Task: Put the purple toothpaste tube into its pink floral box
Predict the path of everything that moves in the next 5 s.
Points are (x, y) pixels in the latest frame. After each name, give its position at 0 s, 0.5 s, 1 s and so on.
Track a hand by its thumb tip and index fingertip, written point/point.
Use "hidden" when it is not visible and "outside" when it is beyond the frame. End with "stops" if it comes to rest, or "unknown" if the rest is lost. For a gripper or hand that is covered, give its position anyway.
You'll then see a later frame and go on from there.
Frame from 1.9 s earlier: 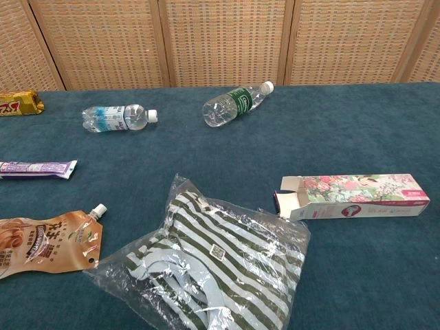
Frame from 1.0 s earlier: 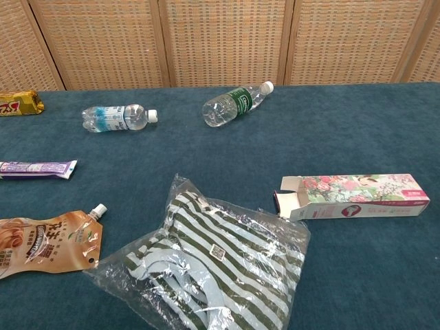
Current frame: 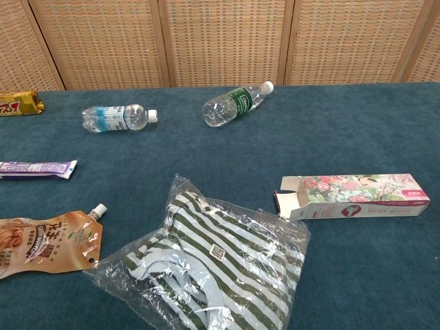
purple toothpaste tube: (32, 170) (32, 170) (32, 170) (32, 170) (34, 168) (46, 160) (46, 128) (37, 88) (32, 76) (34, 84) (31, 81)
left robot hand: outside outside outside (0, 180)/(14, 153) (6, 180)/(22, 160) (25, 174)/(33, 153) (29, 144)/(32, 123) (20, 107)/(22, 83) (15, 96)/(17, 71) (17, 102)/(20, 78) (14, 100)/(16, 74)
right robot hand: outside outside outside outside outside outside outside (439, 172)/(423, 105) (419, 197)/(376, 131) (364, 214)/(328, 155) (367, 220)/(343, 176)

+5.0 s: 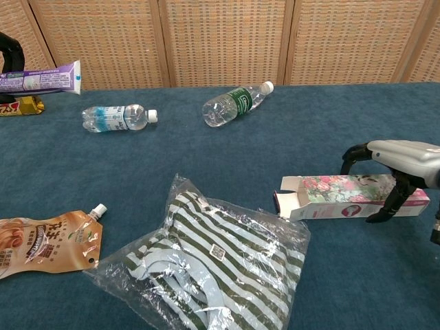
purple toothpaste tube: (31, 81) (39, 82) (75, 79) (100, 77) (122, 85) (131, 92) (139, 106) (143, 113) (158, 117) (177, 119) (203, 117)
pink floral box: (356, 197) (357, 189) (333, 166) (313, 160) (300, 155) (282, 149) (278, 147) (277, 149) (275, 149) (277, 148) (276, 144)
left robot hand: (14, 100)/(16, 74) (23, 101)/(25, 75) (56, 100)/(59, 72) (71, 91)/(85, 66) (84, 92)/(105, 67) (93, 96)/(114, 72) (102, 110)/(123, 86) (108, 117)/(128, 93) (124, 122)/(143, 97) (144, 124)/(160, 98) (170, 122)/(186, 96)
right robot hand: (367, 220)/(343, 176) (362, 207)/(352, 169) (338, 184)/(332, 145) (320, 180)/(315, 139) (308, 176)/(302, 134) (291, 171)/(286, 128) (287, 169)/(283, 127) (286, 171)/(282, 128) (284, 172)/(280, 129) (286, 171)/(283, 127) (285, 167)/(283, 124)

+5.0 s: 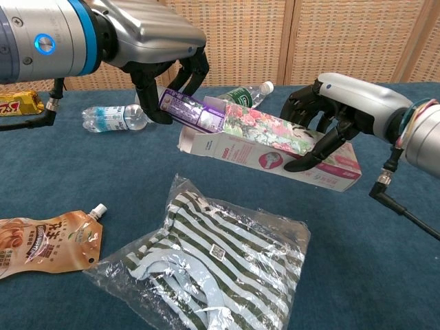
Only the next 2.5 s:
purple toothpaste tube: (203, 117) (226, 107) (235, 89) hidden hidden hidden
pink floral box: (276, 144) (273, 132) (280, 113) (302, 86) (368, 113) (432, 173)
left robot hand: (170, 122)/(186, 96) (188, 114)/(206, 85) (191, 89)/(235, 50) (188, 52)/(232, 8) (139, 48)/(180, 0) (67, 89)/(107, 8)
right robot hand: (285, 167)/(283, 124) (283, 153)/(284, 109) (289, 133)/(293, 90) (307, 104)/(319, 66) (373, 132)/(377, 91) (439, 188)/(439, 148)

